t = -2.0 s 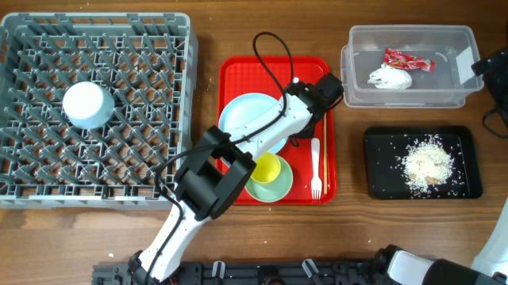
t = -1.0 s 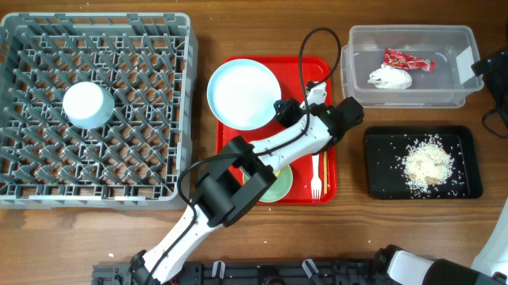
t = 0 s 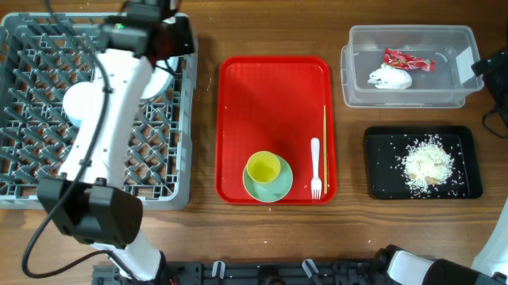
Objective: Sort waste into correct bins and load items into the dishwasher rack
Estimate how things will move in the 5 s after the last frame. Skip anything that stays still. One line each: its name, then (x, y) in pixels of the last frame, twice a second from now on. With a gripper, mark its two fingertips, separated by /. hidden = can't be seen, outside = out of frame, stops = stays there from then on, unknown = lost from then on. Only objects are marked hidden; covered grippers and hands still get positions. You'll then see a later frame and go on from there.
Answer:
light blue plate: (149, 68) (153, 60) (248, 85) (275, 92) (276, 92) (274, 91) (262, 82) (242, 70) (193, 57) (156, 65) (152, 67)
robot's left gripper: (177, 39)/(177, 39) (157, 35)/(157, 35) (167, 35)/(167, 35) (228, 57)/(262, 63) (297, 97)/(319, 112) (303, 103)/(310, 109) (286, 96)/(286, 96) (277, 85)/(277, 85) (229, 42)/(229, 42) (202, 59)/(202, 59) (191, 44)/(191, 44)

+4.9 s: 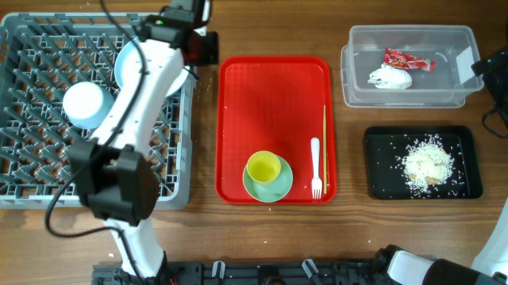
light blue plate: (152, 67) (155, 68) (154, 66) (135, 74) (125, 79) (122, 79) (120, 80) (120, 79) (122, 77) (133, 74) (138, 73)
robot's left gripper: (203, 52)/(203, 52) (173, 50)/(173, 50) (146, 71)/(146, 71) (122, 77)/(122, 77) (78, 66)/(78, 66) (153, 63)/(153, 63) (159, 71)/(159, 71) (154, 77)/(154, 77) (156, 83)/(156, 83) (157, 96)/(157, 96) (139, 56)/(139, 56)

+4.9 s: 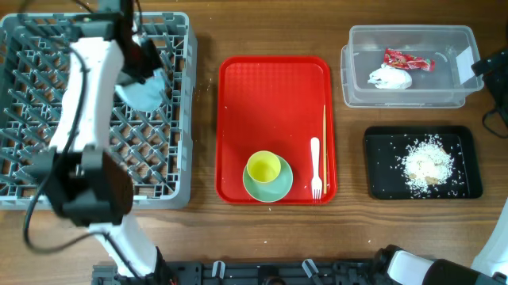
yellow cup: (264, 167) (264, 167) (264, 167) hidden hidden hidden hidden hidden hidden (94, 127) (94, 124)
robot's left gripper: (148, 71)/(148, 71) (84, 72)/(101, 58) (201, 111)/(241, 109) (293, 174)/(306, 180) (272, 165)/(287, 172) (264, 177)/(275, 182) (272, 178)/(273, 178) (231, 111)/(232, 111) (112, 92)/(112, 91) (97, 114)/(95, 107) (87, 124)/(81, 108)

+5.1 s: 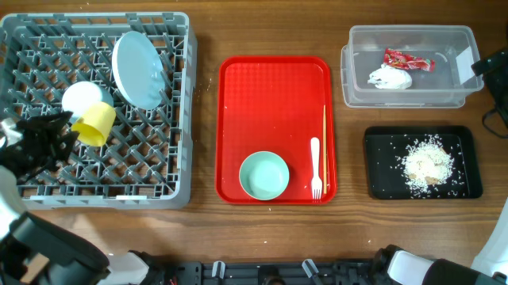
yellow cup: (94, 123) (94, 123) (98, 140) (100, 153) stops
green bowl: (264, 176) (264, 176) (264, 176) (264, 176) (264, 176) (264, 176) (258, 166) (242, 142) (225, 117) (163, 114) (101, 112)
robot's left gripper: (77, 131)/(72, 115) (79, 111)/(79, 111) (79, 132)/(79, 132) (86, 119)/(86, 119) (246, 138)/(267, 144) (280, 173)/(297, 180) (285, 179)/(285, 179) (259, 156)/(259, 156) (241, 116)/(241, 116) (106, 65)/(106, 65) (55, 78)/(55, 78)

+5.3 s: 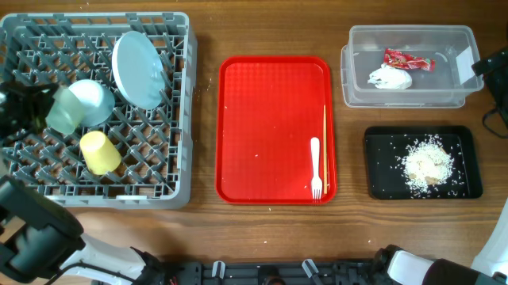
green bowl: (63, 110) (52, 124) (55, 118) (55, 120) (54, 125) (54, 146) (55, 162) (55, 162) (57, 162) (60, 167) (60, 167)
robot's left gripper: (57, 87)/(57, 87) (38, 107)/(38, 107) (42, 111)/(42, 111) (41, 108)/(41, 108) (45, 111)/(45, 111) (34, 156)/(24, 139) (25, 168)/(25, 168) (41, 135)/(41, 135) (41, 160)/(41, 160) (35, 161)/(35, 161) (49, 181)/(56, 133)

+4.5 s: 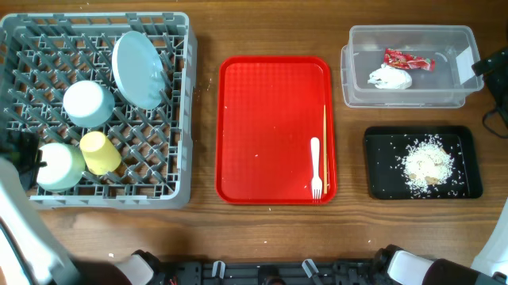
white plastic fork: (316, 169) (316, 169) (316, 169) (316, 169) (316, 169) (314, 169) (311, 162) (276, 118) (193, 107) (194, 123) (202, 129)
robot's left gripper: (35, 161)/(35, 161) (49, 181)/(56, 133) (51, 182)/(57, 134) stops
robot's right gripper: (486, 61)/outside (486, 61)/outside (409, 67)/(436, 97) (304, 157)/(323, 159) (304, 166)/(320, 168) (308, 183)/(321, 184) (309, 185)/(317, 185) (277, 140)/(284, 140) (178, 121)/(186, 121) (159, 139)/(177, 140) (219, 94)/(240, 97)

